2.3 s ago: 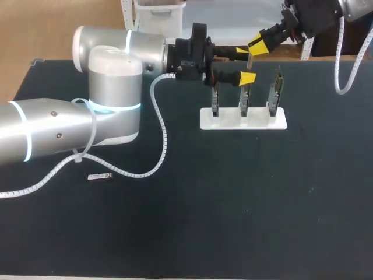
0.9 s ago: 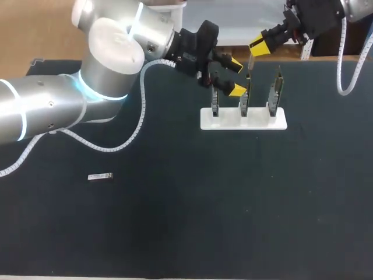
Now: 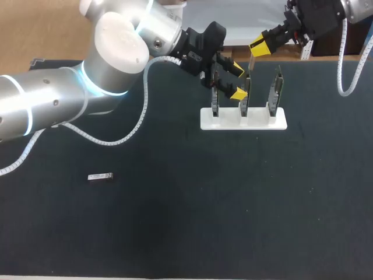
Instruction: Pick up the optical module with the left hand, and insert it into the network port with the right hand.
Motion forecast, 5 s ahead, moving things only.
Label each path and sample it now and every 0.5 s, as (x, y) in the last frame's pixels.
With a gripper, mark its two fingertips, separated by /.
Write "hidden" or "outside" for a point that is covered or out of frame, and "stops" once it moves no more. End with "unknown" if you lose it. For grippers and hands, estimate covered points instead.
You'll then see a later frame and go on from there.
robot's right gripper: (252, 52)/(251, 49) (252, 52)/(251, 49) (253, 53)/(251, 50) (253, 55)/(252, 52) (252, 57)/(251, 54) (250, 59)/(249, 56) stops

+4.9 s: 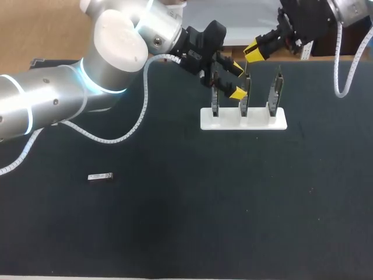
robot's right gripper: (247, 58)/(246, 55) (248, 60)/(247, 57) (248, 60)/(248, 57) (248, 60)/(247, 57) (247, 60)/(246, 57) (247, 60)/(247, 56) (248, 61)/(247, 57) (247, 59)/(246, 55) (247, 62)/(247, 58) (247, 64)/(246, 61) (247, 66)/(246, 62)

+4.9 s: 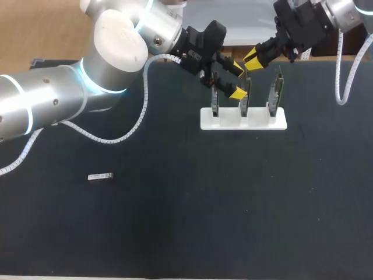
silver optical module: (247, 69) (248, 69) (248, 69) (248, 69) (248, 69) (248, 69) (248, 71) (247, 75) (247, 79) stops
robot's right gripper: (247, 66)/(246, 62) (248, 69)/(245, 54) (256, 65)/(251, 44) (254, 57)/(253, 46) (251, 51)/(251, 51) (248, 54)/(248, 54) (247, 57)/(247, 57) (245, 64)/(245, 64) (245, 68)/(245, 68) stops

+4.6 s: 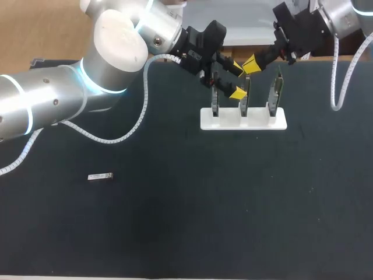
robot's right gripper: (245, 69)/(245, 69) (245, 69)/(245, 69) (245, 56)/(244, 56) (269, 55)/(269, 55) (289, 62)/(289, 62) (295, 66)/(295, 66) (296, 67)/(296, 67) (295, 66)/(295, 66) (297, 72)/(291, 59) (299, 75)/(290, 57) (299, 75)/(290, 57)

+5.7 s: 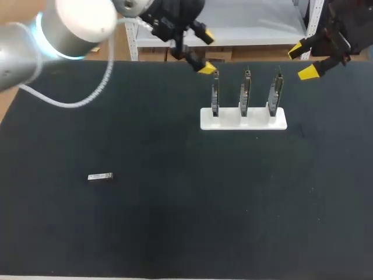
robot's left gripper: (212, 44)/(213, 70) (158, 59)/(159, 87) (116, 100)/(122, 129) (95, 135)/(103, 168) (84, 153)/(86, 185) (91, 164)/(91, 193) (91, 167)/(89, 196) (91, 168)/(89, 196) (92, 168)/(90, 197) (93, 174)/(92, 187) (93, 177)/(93, 181)

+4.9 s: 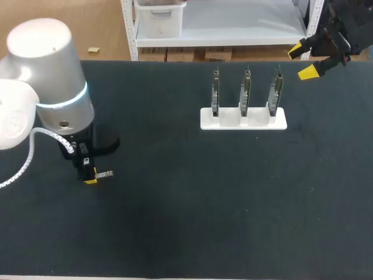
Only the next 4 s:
silver optical module: (101, 176) (102, 156) (98, 113) (128, 65) (167, 18) (210, 2) (246, 9) (262, 19) (270, 28)
robot's left gripper: (92, 177)/(92, 181) (94, 162)/(95, 166) (91, 123)/(93, 126) (110, 65)/(113, 68) (161, 22)/(164, 26) (210, 11)/(211, 14) (247, 20)/(248, 23) (261, 28)/(261, 31) (272, 39)/(273, 42)

